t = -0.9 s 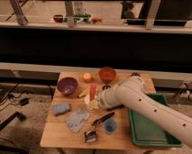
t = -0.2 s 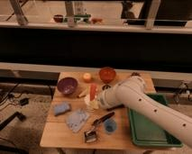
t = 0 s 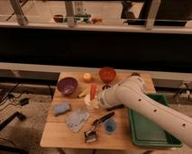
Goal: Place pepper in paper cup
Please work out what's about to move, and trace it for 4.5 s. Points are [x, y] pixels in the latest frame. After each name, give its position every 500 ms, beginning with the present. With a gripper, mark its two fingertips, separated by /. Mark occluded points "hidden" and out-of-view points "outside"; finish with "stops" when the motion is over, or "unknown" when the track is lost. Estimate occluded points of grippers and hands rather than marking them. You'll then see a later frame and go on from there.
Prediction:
red pepper: [93, 93] [93, 90] [88, 87] [87, 86] [91, 87] [91, 88] [91, 88] [91, 89] [90, 93] [88, 101]
robot's right gripper: [94, 103]/[93, 104] [95, 101]/[94, 101] [90, 99]/[89, 100] [88, 96]/[88, 97] [93, 96]/[92, 97] [93, 97]/[92, 98] [93, 97]/[91, 99] [97, 94]/[87, 102] [99, 92]/[86, 104] [99, 92]/[86, 104]

